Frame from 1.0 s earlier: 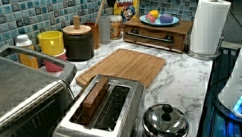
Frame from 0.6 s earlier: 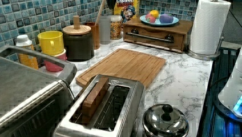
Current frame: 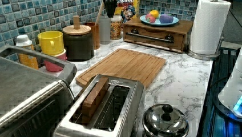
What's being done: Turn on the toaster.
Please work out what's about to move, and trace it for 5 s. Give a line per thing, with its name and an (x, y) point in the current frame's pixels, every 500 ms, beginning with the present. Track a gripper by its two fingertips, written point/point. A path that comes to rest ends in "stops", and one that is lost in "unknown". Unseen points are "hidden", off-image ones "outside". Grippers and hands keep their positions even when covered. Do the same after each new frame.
brown wooden block: (95, 100) (95, 100) (95, 100) (95, 100) (95, 100) (95, 100) (95, 100) (95, 100) (95, 100) (94, 107) (93, 108)
black robot gripper: (110, 17)/(111, 16) (115, 27)/(115, 25) (119, 36)/(120, 34) (123, 45)/(123, 43) (121, 56)/(121, 54) (114, 62)/(115, 60) (125, 73)/(126, 71) (124, 79)/(125, 77) (123, 81)/(124, 79) (123, 92)/(123, 90) (121, 93)/(121, 92)

